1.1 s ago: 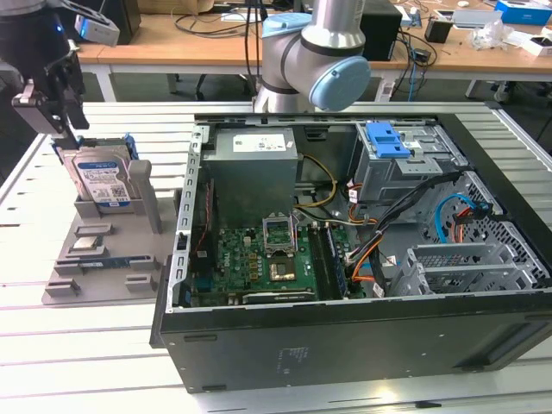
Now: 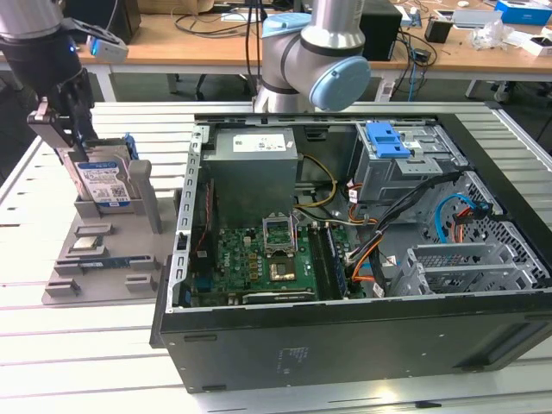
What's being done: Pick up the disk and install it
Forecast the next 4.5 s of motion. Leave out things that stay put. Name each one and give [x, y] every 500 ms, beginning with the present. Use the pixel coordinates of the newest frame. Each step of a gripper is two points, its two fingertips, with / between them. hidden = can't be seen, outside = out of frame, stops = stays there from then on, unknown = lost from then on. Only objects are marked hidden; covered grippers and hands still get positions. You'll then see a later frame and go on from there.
gripper: [87, 139]/[77, 158] [89, 144]/[80, 163] [92, 150]/[83, 168] [92, 151]/[83, 169] [92, 152]/[84, 169] stops

